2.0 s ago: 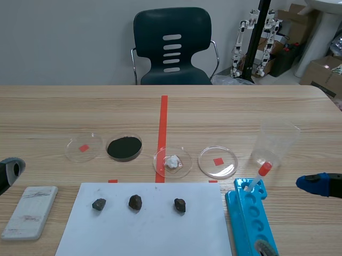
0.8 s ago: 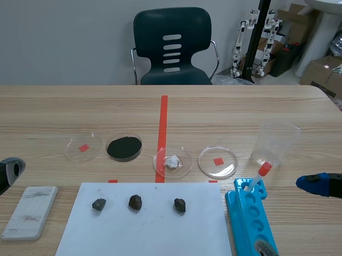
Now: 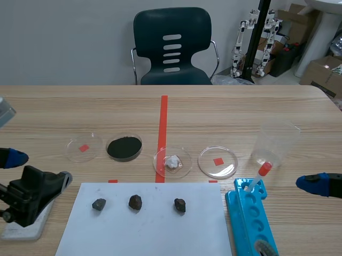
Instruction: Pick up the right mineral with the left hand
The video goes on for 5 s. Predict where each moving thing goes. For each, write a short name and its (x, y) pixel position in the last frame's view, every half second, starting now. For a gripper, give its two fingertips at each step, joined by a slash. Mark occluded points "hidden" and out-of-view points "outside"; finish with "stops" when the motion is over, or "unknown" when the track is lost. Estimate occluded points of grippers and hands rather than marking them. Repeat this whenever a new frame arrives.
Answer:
robot's left gripper: (28, 161)/(66, 177) (74, 163)/(113, 175) (122, 159)/(163, 171) (142, 171)/(180, 186) (162, 185)/(200, 201) (165, 190)/(201, 206) (163, 196)/(189, 207) (170, 198)/(185, 205) (175, 196)/(190, 203) (177, 198)/(188, 203) (179, 200)/(186, 203)

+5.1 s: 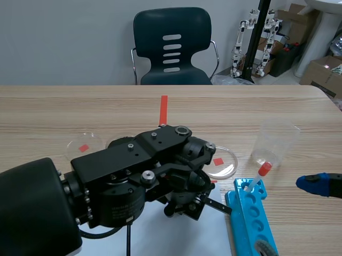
dark brown mineral: hidden hidden hidden hidden (45, 145) (37, 150) stops
robot's left gripper: (179, 200)/(186, 203) (173, 189)/(181, 192) (150, 162)/(158, 163) (90, 135)/(99, 138) (45, 146)/(55, 150) (32, 153)/(43, 157) stops

